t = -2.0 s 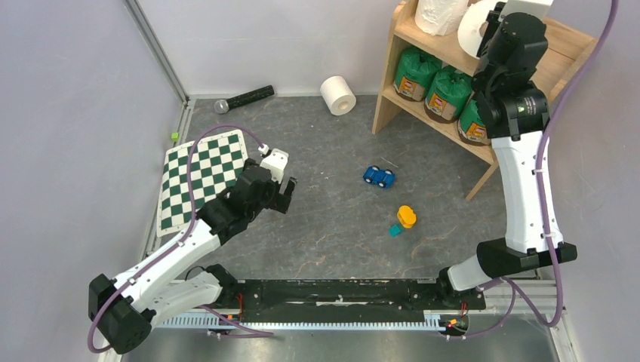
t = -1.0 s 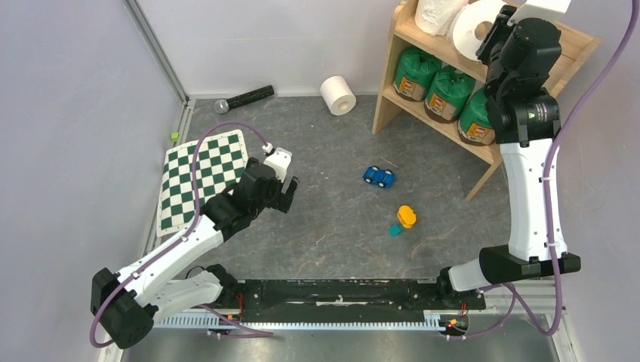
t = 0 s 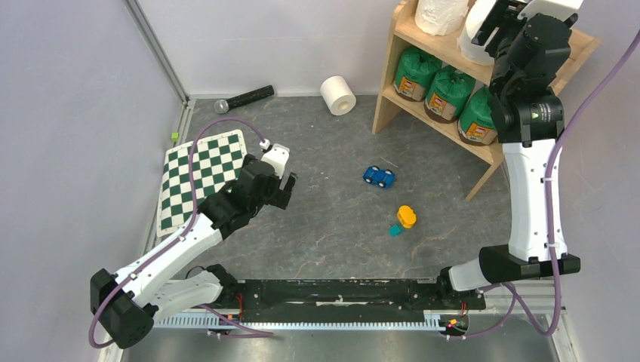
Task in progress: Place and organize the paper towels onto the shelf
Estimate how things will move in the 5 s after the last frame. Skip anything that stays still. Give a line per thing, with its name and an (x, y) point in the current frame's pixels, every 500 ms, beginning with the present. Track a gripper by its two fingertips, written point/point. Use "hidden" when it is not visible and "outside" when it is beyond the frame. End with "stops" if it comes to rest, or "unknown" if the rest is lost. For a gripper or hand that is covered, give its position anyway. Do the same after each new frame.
robot's left gripper: (258, 177)/(286, 189) (259, 177)/(286, 189) (259, 179)/(287, 191) (260, 179)/(287, 191) (261, 180)/(288, 192) (258, 177)/(286, 185) (253, 185)/(281, 192) (249, 196)/(278, 202) (259, 199)/(286, 205) (269, 191)/(295, 197) (273, 182)/(299, 188)
robot's right gripper: (496, 14)/(533, 25) (500, 14)/(547, 24) (484, 25)/(526, 30) (466, 22)/(507, 21) (465, 42)/(506, 41) (370, 98)/(401, 81) (328, 133)/(354, 122) (321, 111)/(347, 112) (325, 105)/(346, 109) (322, 99)/(339, 102) (337, 97)/(340, 98)

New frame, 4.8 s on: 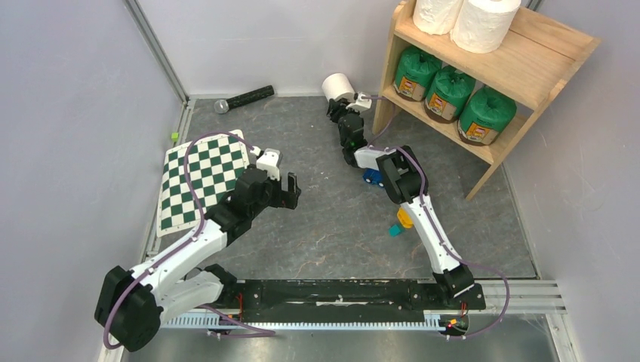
white paper towel roll: (339, 92) (343, 102) (328, 110) (333, 146) (339, 185) (341, 191) stops
robot's left gripper: (273, 184)/(299, 190) (271, 178)/(297, 184) (255, 168)/(284, 175) (246, 167)/(276, 173) (244, 136)/(276, 142) (245, 137)/(276, 142) (254, 139)/(284, 145) (274, 148)/(302, 157) (281, 155)/(308, 164) (275, 155)/(303, 163) (270, 154)/(299, 161)
robot's right gripper: (333, 98)/(341, 100) (337, 108)/(340, 109) (328, 119)/(333, 118) (333, 150)/(338, 148) (336, 192)/(341, 188) (332, 203)/(346, 188) (341, 206)/(365, 188) (344, 212)/(367, 195) (336, 190)/(361, 174) (330, 189)/(349, 174) (327, 197)/(339, 183)

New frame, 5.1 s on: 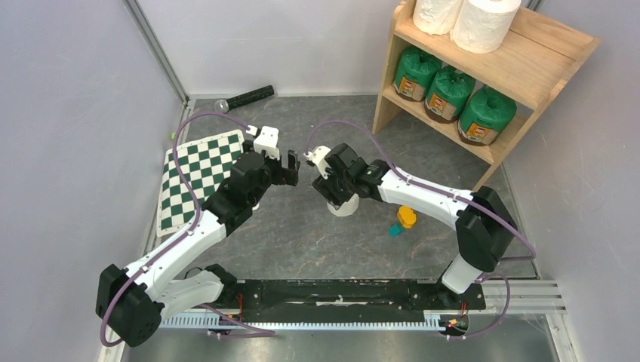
white paper towel roll: (342, 194) (343, 195) (367, 161) (422, 114) (476, 66) (506, 53) (524, 46) (524, 44) (526, 40) stops
robot's left gripper: (270, 155)/(298, 161) (270, 147)/(299, 154) (266, 128)/(296, 136) (261, 133)/(291, 142) (255, 146)/(286, 155) (253, 151)/(283, 160) stops
robot's right gripper: (330, 201)/(341, 187) (335, 198)/(338, 193) (344, 155)/(349, 150) (407, 95)/(415, 91) (447, 67)/(457, 65) (479, 52)/(490, 51) (498, 45)/(515, 44) (506, 34)/(532, 34) (520, 21)/(547, 21) (508, 8)/(558, 7) (504, 29)/(555, 29)

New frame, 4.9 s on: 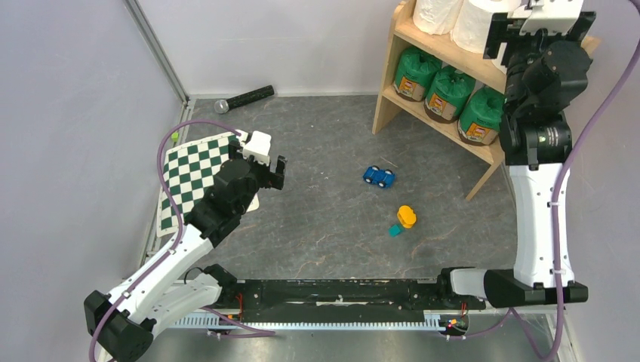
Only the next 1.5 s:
robot's left gripper: (253, 152)/(283, 162) (253, 140)/(285, 149) (230, 127)/(265, 134) (187, 144)/(226, 144)
robot's right gripper: (508, 21)/(559, 20) (494, 101)/(547, 102) (489, 158)/(536, 164) (507, 170)/(554, 183)

